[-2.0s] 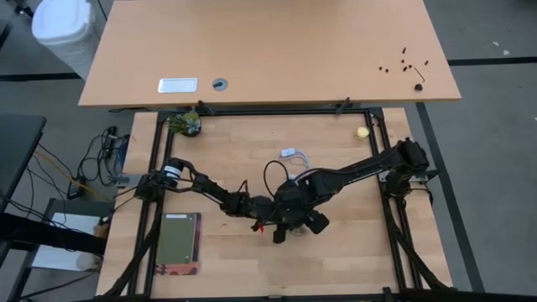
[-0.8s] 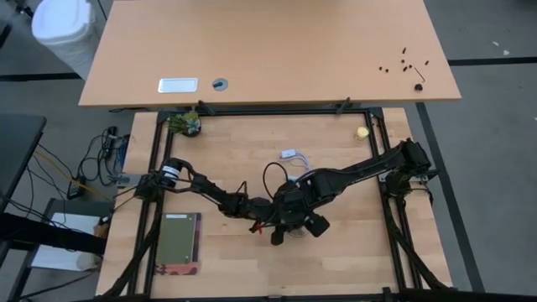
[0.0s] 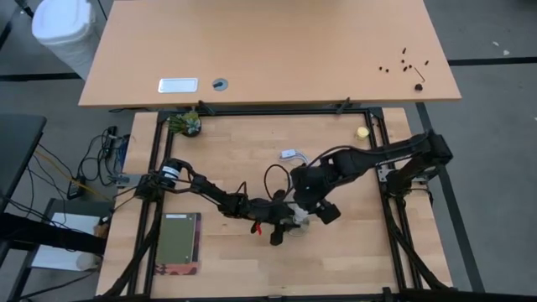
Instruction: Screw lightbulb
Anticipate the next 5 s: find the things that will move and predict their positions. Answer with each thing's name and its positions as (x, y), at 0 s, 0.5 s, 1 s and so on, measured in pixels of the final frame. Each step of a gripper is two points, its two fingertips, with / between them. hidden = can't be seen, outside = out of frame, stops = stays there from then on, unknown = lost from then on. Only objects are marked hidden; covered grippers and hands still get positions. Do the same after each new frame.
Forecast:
white light bulb: (299, 214) (299, 214) (299, 214) (299, 214) (298, 214) (298, 214) hidden hidden hidden (304, 236) hidden
round lamp base with socket: (298, 225) (298, 225) (298, 225) (297, 225) (297, 226) (297, 225) (298, 231) (299, 238) (300, 246) (300, 245) (299, 239)
white power cord with switch: (294, 167) (294, 167) (294, 167) (294, 167) (294, 167) (294, 167) (297, 172) (300, 178) (303, 184) stops
robot's left gripper: (300, 217)/(299, 227) (300, 217)/(299, 227) (300, 217)/(299, 227) (300, 217)/(299, 227) (300, 217)/(299, 227) (300, 217)/(300, 227) (303, 216)/(303, 226) (309, 224)/(307, 233) (307, 235)/(302, 244) (307, 234)/(302, 243) (309, 230)/(304, 239)
robot's right gripper: (309, 214)/(298, 197) (315, 212)/(304, 197) (307, 221)/(294, 203) (305, 223)/(293, 207) (302, 225)/(291, 211) (303, 218)/(293, 205) (306, 217)/(296, 204) (311, 229)/(299, 216) (310, 236)/(297, 225) (308, 240)/(294, 229) (308, 238)/(296, 225)

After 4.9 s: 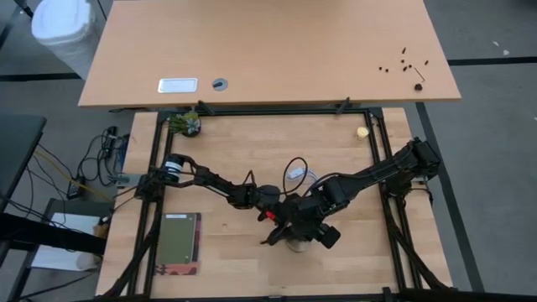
round lamp base with socket: (299, 240) (298, 236) (297, 235) (299, 237) (298, 235) (298, 229) (298, 225) stops
white power cord with switch: (303, 184) (304, 182) (304, 182) (305, 182) (305, 181) (306, 178) (306, 175) stops
robot's left gripper: (308, 232)/(303, 241) (308, 228)/(305, 237) (307, 227)/(304, 237) (306, 226)/(304, 236) (306, 224)/(304, 234) (306, 218)/(306, 229) (306, 213)/(307, 223) stops
robot's right gripper: (308, 238)/(296, 226) (306, 234)/(298, 220) (306, 236)/(298, 222) (306, 237)/(299, 222) (306, 235)/(299, 220) (301, 230)/(300, 215) (297, 221)/(302, 207) (294, 213)/(303, 202) (291, 218)/(302, 205) (292, 217)/(304, 200) (292, 214)/(303, 195)

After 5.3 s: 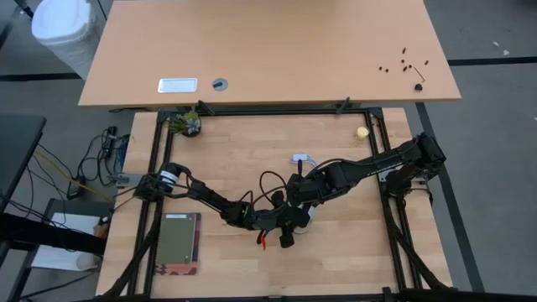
white light bulb: (307, 212) (305, 213) (306, 214) (305, 215) (303, 217) hidden hidden hidden (302, 230) hidden hidden
round lamp base with socket: (300, 222) (300, 222) (300, 223) (300, 224) (299, 228) (299, 232) stops
robot's left gripper: (303, 210)/(306, 221) (302, 211)/(305, 221) (302, 211)/(305, 221) (303, 213)/(305, 223) (304, 217)/(305, 228) (304, 221)/(305, 232) (305, 222)/(305, 233) (305, 227)/(304, 238) (305, 227)/(304, 238) (305, 227)/(304, 238) (304, 222)/(305, 233)
robot's right gripper: (292, 214)/(302, 195) (293, 208)/(302, 188) (319, 211)/(320, 188) (326, 214)/(313, 195) (317, 219)/(301, 203) (318, 227)/(300, 215) (316, 232)/(295, 223) (313, 232)/(294, 228) (313, 233)/(299, 229) (312, 237)/(298, 228) (309, 237)/(302, 221)

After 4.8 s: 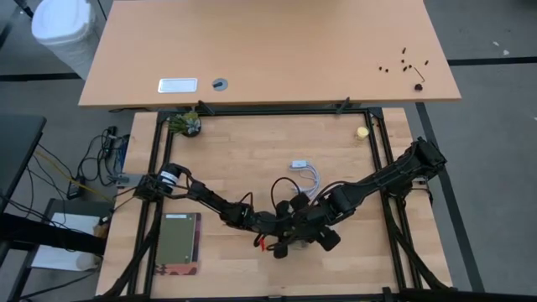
white light bulb: hidden hidden hidden hidden (298, 212) (300, 215) (300, 222) stops
round lamp base with socket: (298, 237) (296, 231) hidden hidden (295, 222) (296, 225) stops
robot's left gripper: (304, 225)/(305, 236) (301, 217)/(303, 228) (298, 210)/(302, 220) (298, 210)/(302, 220) (297, 211)/(301, 221) (297, 214)/(301, 225) (299, 222)/(301, 232) stops
robot's right gripper: (311, 238)/(300, 225) (305, 235)/(304, 219) (298, 230)/(304, 217) (301, 237)/(308, 224) (316, 235)/(321, 219) (313, 232)/(316, 219) (306, 232)/(307, 218) (304, 238)/(302, 220) (306, 244)/(302, 222) (309, 240)/(308, 220) (305, 241)/(302, 222)

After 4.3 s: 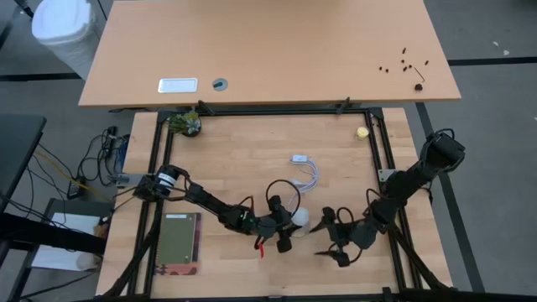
robot's left gripper: (298, 217)/(301, 227) (299, 221)/(301, 232) (298, 214)/(301, 224) (299, 225)/(300, 236) (298, 219)/(301, 229) (299, 222)/(300, 232) (299, 225)/(301, 235) (298, 218)/(300, 228) (299, 226)/(300, 236) (300, 229)/(300, 240) (300, 224)/(301, 235)
robot's right gripper: (314, 254)/(309, 232) (302, 238)/(299, 218) (312, 250)/(308, 231) (302, 236)/(299, 218) (309, 249)/(305, 232) (305, 236)/(303, 220) (303, 239)/(299, 223) (317, 248)/(311, 231) (307, 232)/(304, 216) (307, 241)/(300, 221) (311, 249)/(303, 229)

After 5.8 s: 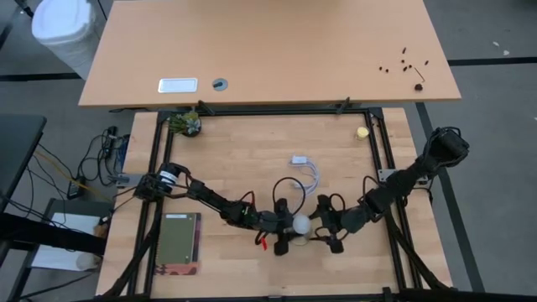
robot's right gripper: (309, 239)/(305, 220) (309, 246)/(302, 227) (315, 247)/(309, 229) (317, 232)/(312, 213) (314, 229)/(307, 208) (307, 235)/(298, 215) (306, 235)/(297, 216) (302, 233)/(299, 217) (299, 232)/(302, 216) (295, 225)/(306, 214) (295, 230)/(303, 214)

